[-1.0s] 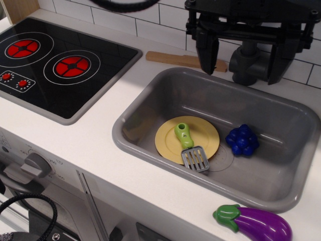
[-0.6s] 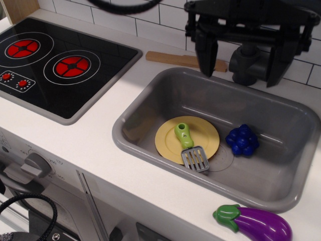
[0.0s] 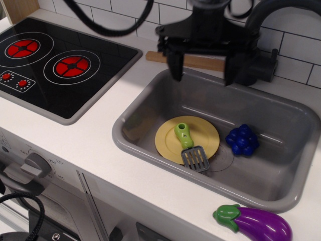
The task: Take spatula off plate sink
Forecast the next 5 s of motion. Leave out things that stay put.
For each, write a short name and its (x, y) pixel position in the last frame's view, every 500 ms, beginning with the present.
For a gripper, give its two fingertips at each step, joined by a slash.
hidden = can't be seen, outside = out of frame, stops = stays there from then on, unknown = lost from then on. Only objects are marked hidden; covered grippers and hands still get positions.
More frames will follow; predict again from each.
green-handled gray spatula: (191, 149) (191, 149) (191, 149) (191, 149) (191, 149) (190, 148) (183, 147) (186, 136) (219, 139) (241, 138) (245, 145)
black robot gripper: (178, 81)/(228, 85) (150, 99)/(194, 103) (146, 117)/(188, 120) (154, 130)/(195, 129) (158, 139)/(197, 134) (160, 143)/(194, 140) (164, 138)/(184, 136) (164, 124)/(185, 122) (190, 126)/(212, 120) (211, 137)/(221, 126) (219, 153)/(221, 140)

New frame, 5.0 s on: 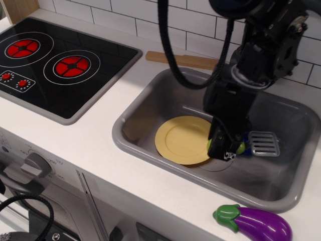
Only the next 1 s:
green-handled gray spatula: (245, 145) (245, 164) (244, 177)
black robot gripper: (219, 153)/(221, 140) (222, 170)/(222, 158) (225, 186)/(220, 167)

